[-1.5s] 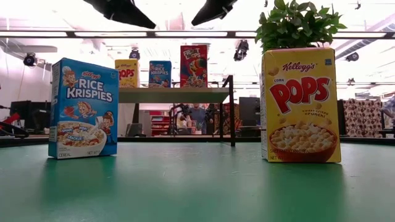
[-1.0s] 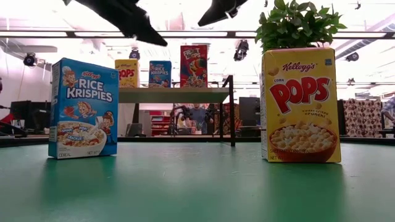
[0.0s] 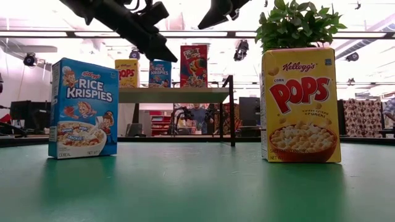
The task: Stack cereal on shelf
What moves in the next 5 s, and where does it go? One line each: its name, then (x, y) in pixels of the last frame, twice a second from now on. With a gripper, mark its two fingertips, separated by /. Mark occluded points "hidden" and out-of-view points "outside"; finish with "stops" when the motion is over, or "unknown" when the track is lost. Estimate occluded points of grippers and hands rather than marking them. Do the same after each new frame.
robot's right gripper: (198, 29)/(198, 29) (199, 32)/(199, 32) (199, 33)/(199, 33) (201, 37)/(201, 37) stops

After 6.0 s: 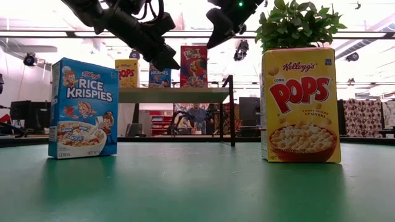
robot's left gripper: (179, 66)/(179, 66) (178, 66)/(178, 66) (178, 66)/(178, 66) (178, 66)/(178, 66) (178, 65)/(178, 65) (178, 66)/(178, 66) (176, 64)/(176, 64) (173, 56)/(173, 56) (163, 44)/(163, 44) (146, 18)/(146, 18) (99, 33)/(100, 31)
robot's right gripper: (207, 50)/(207, 50) (207, 49)/(207, 49) (207, 50)/(207, 50) (207, 48)/(207, 48) (207, 48)/(207, 48) (207, 48)/(207, 48) (208, 46)/(208, 46) (211, 31)/(211, 31) (217, 28)/(217, 28) (220, 35)/(220, 35) (212, 33)/(212, 33)

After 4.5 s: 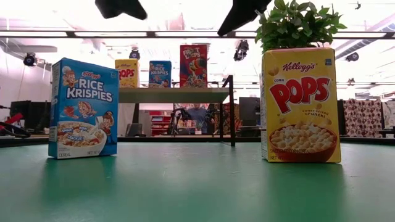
blue Rice Krispies box: (84, 109) (84, 109) (84, 109) (84, 109) (84, 109) (84, 108) (84, 93) (102, 55) (142, 26) (151, 36) (151, 47)
robot's left gripper: (146, 18)/(146, 18) (99, 33)/(100, 31) (95, 60)/(102, 46) (88, 75)/(95, 64) (91, 77)/(99, 66) (94, 85)/(97, 77) (90, 82)/(90, 74) (106, 21)/(95, 7) (145, 5)/(138, 1) (150, 21)/(146, 21) (151, 34)/(148, 33)
robot's right gripper: (220, 35)/(220, 35) (212, 33)/(212, 33) (214, 37)/(214, 37) (214, 38)/(214, 38) (214, 38)/(214, 38) (214, 38)/(214, 38) (216, 40)/(216, 40) (227, 43)/(227, 43) (235, 54)/(235, 54) (238, 64)/(238, 64) (235, 61)/(235, 61)

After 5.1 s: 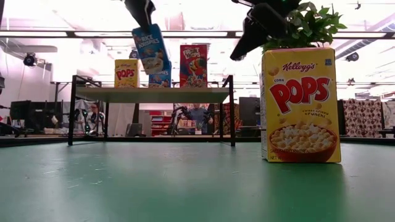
blue Rice Krispies box: (151, 49) (153, 60) (155, 67) (155, 68) (159, 68) stops
robot's left gripper: (152, 35)/(149, 33) (155, 45)/(153, 44) (157, 54)/(155, 53) (157, 54)/(155, 53) (158, 54)/(156, 53) (162, 37)/(161, 34) (156, 52)/(156, 52) (156, 70)/(156, 70) (157, 71)/(157, 71) (163, 41)/(163, 40) (163, 42)/(161, 40)

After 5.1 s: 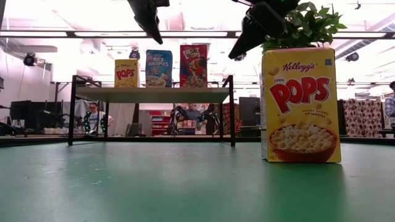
robot's left gripper: (162, 43)/(161, 41) (162, 54)/(160, 51) (162, 58)/(160, 56) (161, 58)/(159, 56) (159, 58)/(157, 58) (160, 58)/(158, 58) (161, 58)/(158, 58) (161, 54)/(158, 54) (163, 39)/(160, 35) (165, 18)/(158, 9) (162, 15)/(152, 8)
robot's right gripper: (231, 58)/(231, 58) (231, 58)/(231, 58) (230, 58)/(230, 58) (230, 57)/(230, 57) (230, 57)/(230, 57) (230, 57)/(230, 57) (230, 57)/(230, 57) (230, 57)/(230, 57) (230, 57)/(230, 57) (230, 56)/(230, 56) (235, 41)/(235, 41)

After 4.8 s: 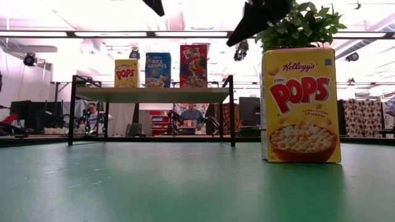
yellow Corn Pops box: (300, 105) (300, 105) (300, 105) (300, 105) (300, 105) (297, 104) (263, 91) (249, 90) (254, 95) stops
robot's left gripper: (162, 15)/(153, 7) (173, 15)/(161, 6) (181, 30)/(171, 22) (184, 26)/(175, 18) (185, 25)/(176, 17) (191, 17)/(183, 6) (208, 1)/outside (237, 27)/(236, 17) (244, 49)/(243, 41) (244, 55)/(244, 46) (241, 60)/(240, 53)
robot's right gripper: (230, 46)/(230, 46) (251, 24)/(251, 24) outside/(287, 5) (320, 39)/(298, 58) (332, 47)/(309, 69) (329, 61)/(313, 74) (290, 49)/(282, 60) (273, 56)/(268, 63) stops

